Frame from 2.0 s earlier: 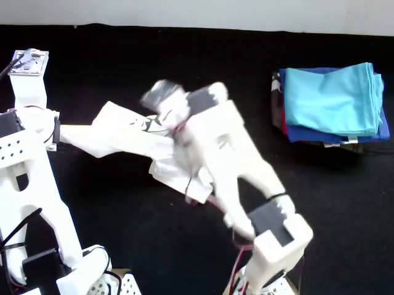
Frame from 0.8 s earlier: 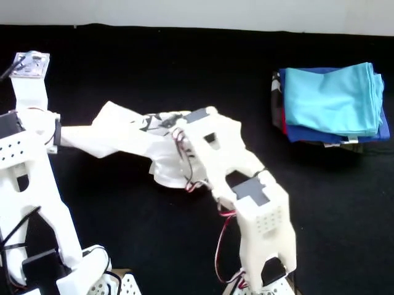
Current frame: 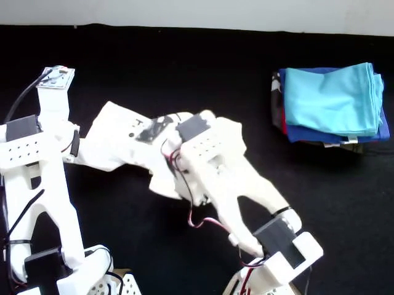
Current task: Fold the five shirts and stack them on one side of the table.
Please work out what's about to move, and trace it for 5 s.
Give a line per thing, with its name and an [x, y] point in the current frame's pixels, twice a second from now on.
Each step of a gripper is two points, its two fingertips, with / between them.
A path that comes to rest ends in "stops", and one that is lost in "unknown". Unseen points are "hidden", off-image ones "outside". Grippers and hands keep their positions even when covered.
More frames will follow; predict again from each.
white T-shirt with black print: [166, 149] [169, 155] [171, 159] [171, 157] [169, 153] [169, 154] [170, 155] [164, 151] [164, 135] [163, 122] [165, 117]
left gripper: [71, 154]/[67, 154] [71, 154]/[67, 154] [71, 154]/[67, 154] [71, 154]/[67, 154] [70, 154]/[67, 154] [70, 154]/[67, 154] [70, 154]/[67, 154] [72, 162]/[68, 162] [60, 130]/[57, 130] [30, 103]/[26, 103] [6, 88]/[1, 89]
right gripper: [203, 203]/[207, 200] [195, 216]/[204, 209] [189, 228]/[203, 216] [195, 211]/[208, 202] [204, 197]/[218, 187] [194, 208]/[211, 197] [198, 212]/[206, 205] [211, 189]/[215, 186] [227, 143]/[231, 141] [270, 76]/[277, 72] [307, 30]/[316, 26]

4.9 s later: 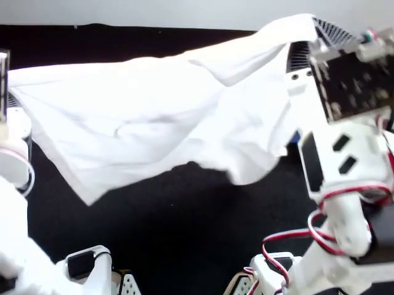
white T-shirt with black print: [163, 111] [173, 144] [184, 177] [181, 168] [169, 130] [169, 138] [172, 149] [172, 152] stops
left gripper: [6, 81]/[1, 82] [6, 113]/[1, 115] [6, 146]/[1, 147] [23, 128]/[18, 129] [52, 77]/[47, 77] [73, 96]/[70, 96] [85, 132]/[81, 130] [79, 159]/[75, 158] [86, 187]/[82, 185] [93, 196]/[77, 189] [77, 161]/[57, 156]
right gripper: [304, 22]/[313, 18] [320, 62]/[330, 57] [336, 103]/[347, 97] [309, 96]/[319, 91] [255, 57]/[260, 55] [237, 82]/[242, 81] [239, 122]/[244, 120] [244, 145]/[249, 144] [245, 177]/[250, 174] [243, 185]/[257, 179] [245, 154]/[264, 147]

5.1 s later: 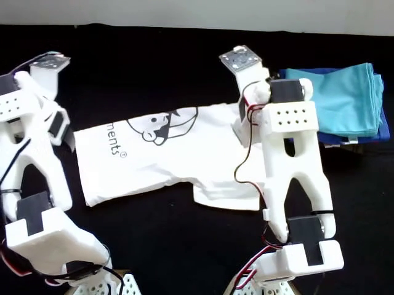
white T-shirt with black print: [173, 155] [173, 154] [172, 148] [169, 141] stops
left gripper: [73, 152]/[52, 148] [83, 146]/[71, 144] [89, 134]/[85, 133] [81, 124]/[73, 123] [75, 131]/[62, 130] [74, 168]/[62, 166] [76, 168]/[65, 166] [78, 167]/[69, 166] [75, 161]/[68, 160] [81, 148]/[76, 148] [99, 145]/[95, 145]
right gripper: [246, 146]/[266, 140] [241, 137]/[253, 134] [235, 124]/[239, 123] [231, 111]/[241, 109] [225, 104]/[241, 101] [208, 107]/[224, 103] [209, 130]/[225, 125] [211, 153]/[226, 147] [209, 169]/[224, 162] [199, 174]/[214, 166] [188, 182]/[203, 173]

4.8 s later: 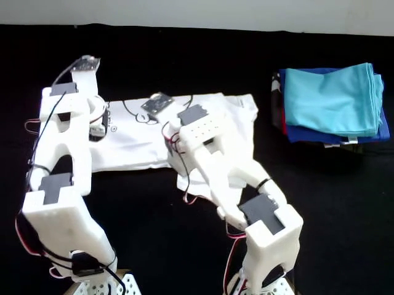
left gripper: [98, 141]/[94, 141] [100, 151]/[96, 151] stops
right gripper: [189, 178]/[205, 169] [186, 188]/[200, 179] [190, 185]/[198, 180] [191, 178]/[197, 175] [182, 187]/[187, 184] [211, 175]/[216, 172] [239, 162]/[244, 160] [237, 170]/[242, 168] [235, 178]/[240, 175] [234, 183]/[242, 180] [235, 184]/[247, 180]

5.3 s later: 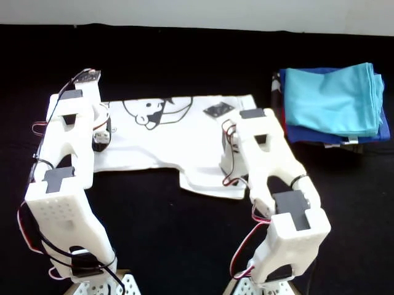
right gripper: [234, 185]/[246, 181] [237, 188]/[247, 184] [237, 188]/[247, 184] [240, 183]/[247, 180] [241, 181]/[249, 179] [238, 183]/[245, 181] [239, 187]/[245, 185] [239, 192]/[245, 189] [237, 194]/[245, 191] [213, 198]/[223, 193] [208, 197]/[221, 190]

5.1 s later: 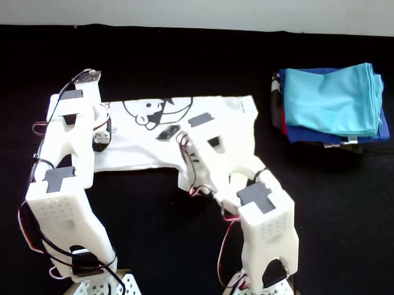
white T-shirt with black print: [168, 140] [168, 139] [163, 128] stops
right gripper: [209, 197]/[222, 189] [218, 183]/[223, 180] [220, 135]/[225, 133] [220, 130]/[229, 127] [226, 111]/[244, 109] [235, 115]/[249, 114] [244, 119]/[254, 118] [209, 127]/[216, 125] [196, 125]/[201, 124] [177, 126]/[183, 123] [168, 142]/[173, 139]

